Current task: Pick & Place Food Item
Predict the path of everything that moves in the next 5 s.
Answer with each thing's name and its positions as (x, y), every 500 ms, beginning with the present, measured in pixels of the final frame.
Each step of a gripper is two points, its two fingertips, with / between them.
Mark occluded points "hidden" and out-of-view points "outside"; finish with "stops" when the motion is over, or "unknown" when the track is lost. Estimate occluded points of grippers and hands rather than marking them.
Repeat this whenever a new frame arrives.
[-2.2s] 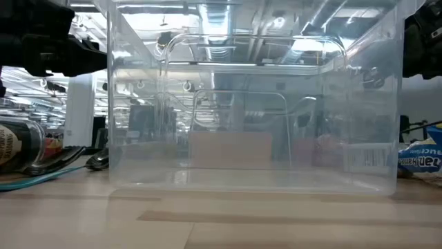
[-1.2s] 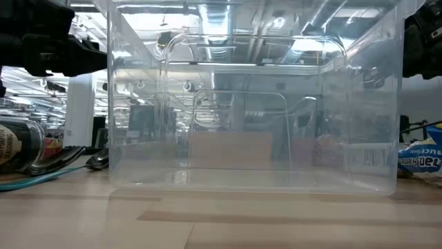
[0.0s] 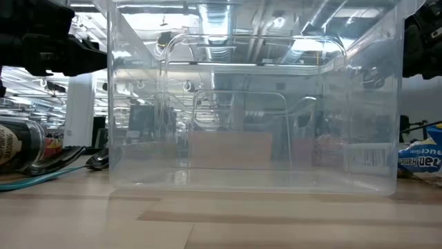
robot's left gripper: (121, 61)/(121, 61) (120, 33)/(120, 32) (122, 27)/(122, 26) (123, 30)/(121, 18) (126, 28)/(122, 8) (124, 18)/outside (124, 18)/outside (124, 18)/outside (123, 15)/outside stops
robot's right gripper: (363, 47)/(362, 48) (363, 47)/(362, 48) (363, 47)/(362, 48) outside outside outside outside outside outside (329, 18)/(331, 28) (332, 97)/(330, 98)

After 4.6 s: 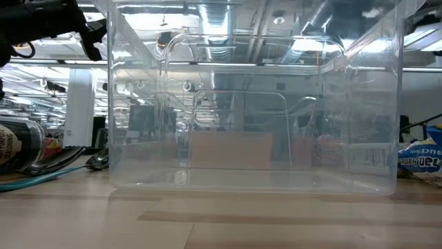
robot's right gripper: (329, 40)/(331, 47) (331, 107)/(330, 108) (346, 141)/(344, 141) (341, 142)/(339, 142) (338, 142)/(337, 142) (345, 143)/(345, 143) (354, 113)/(354, 113) (343, 38)/(343, 38) outside outside outside

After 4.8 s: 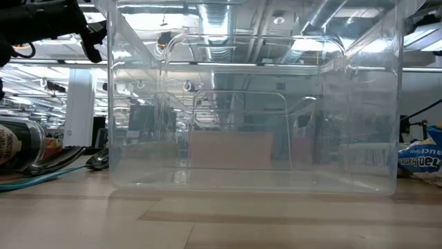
pink and yellow ramen packet: hidden (273, 1) (283, 14) (300, 48) (312, 79) (317, 99) (323, 126) (327, 147) stops
clear plastic bin: (255, 91) (255, 91) (255, 91) (255, 91) (255, 91) (257, 91) (262, 92) (267, 92) stops
robot's left gripper: (124, 17)/outside (126, 19)/outside (127, 22)/(123, 3) (128, 22)/(123, 3) (128, 23)/(124, 4) (129, 25)/(124, 5) stops
robot's right gripper: outside outside outside (294, 35)/(294, 35) (306, 70)/(306, 70) (302, 69)/(302, 69) (316, 64)/(315, 64) (325, 60)/(315, 63) (308, 28)/(302, 31) (378, 32)/(377, 32) (368, 57)/(368, 57)

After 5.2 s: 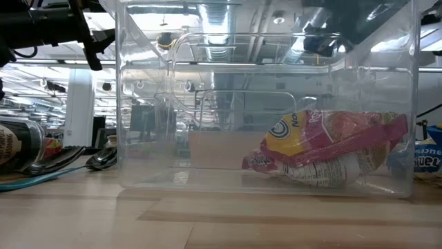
pink and yellow ramen packet: (327, 147) (312, 147) stops
clear plastic bin: (267, 92) (250, 91) stops
robot's left gripper: (129, 28)/(125, 9) (129, 28)/(126, 9) (129, 28)/(125, 9) (129, 27)/(125, 8) (129, 7)/outside (151, 17)/(156, 8) (55, 81)/(71, 74) outside/(14, 106) (13, 131)/(30, 130) (0, 132)/(18, 133) (4, 138)/(22, 138)
robot's right gripper: (358, 61)/(358, 61) (356, 62)/(356, 62) (336, 37)/(336, 37) outside outside outside outside outside outside outside outside

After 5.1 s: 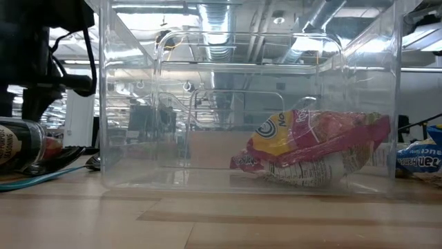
pink and yellow ramen packet: (35, 148) (40, 147) (43, 147) (54, 136) (67, 99) (105, 57) (159, 21) (201, 1) (216, 9) (202, 28) (190, 42)
robot's left gripper: (8, 144)/(25, 143) (17, 147)/(29, 147) (38, 142)/(38, 142) (48, 124)/(48, 124) (83, 81)/(83, 81) (110, 22)/(110, 22) outside outside outside (205, 11)/(205, 11) (191, 24)/(191, 24)
robot's right gripper: outside outside outside outside outside (322, 2)/(322, 2) (322, 2)/(322, 2) (324, 3)/(324, 3) (325, 4)/(325, 4) stops

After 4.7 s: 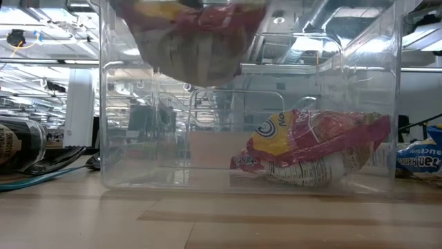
pink and yellow ramen packet: (192, 36) (189, 46) (191, 60) (193, 74) (192, 83) (189, 101) (188, 152) stops
robot's left gripper: (198, 19)/(198, 19) (191, 24)/(191, 24) (194, 38)/(194, 38) (198, 57)/(198, 57) (195, 59)/(195, 59) (195, 59)/(196, 58) (192, 62)/(200, 57) (203, 17)/(210, 9) outside outside outside
robot's right gripper: (327, 6)/(327, 6) (327, 6)/(327, 6) (327, 6)/(327, 6) (327, 5)/(327, 5) (328, 3)/(328, 3) (328, 3)/(328, 3) (328, 3)/(328, 3) (326, 5)/(326, 5) (321, 1)/(321, 1) outside outside

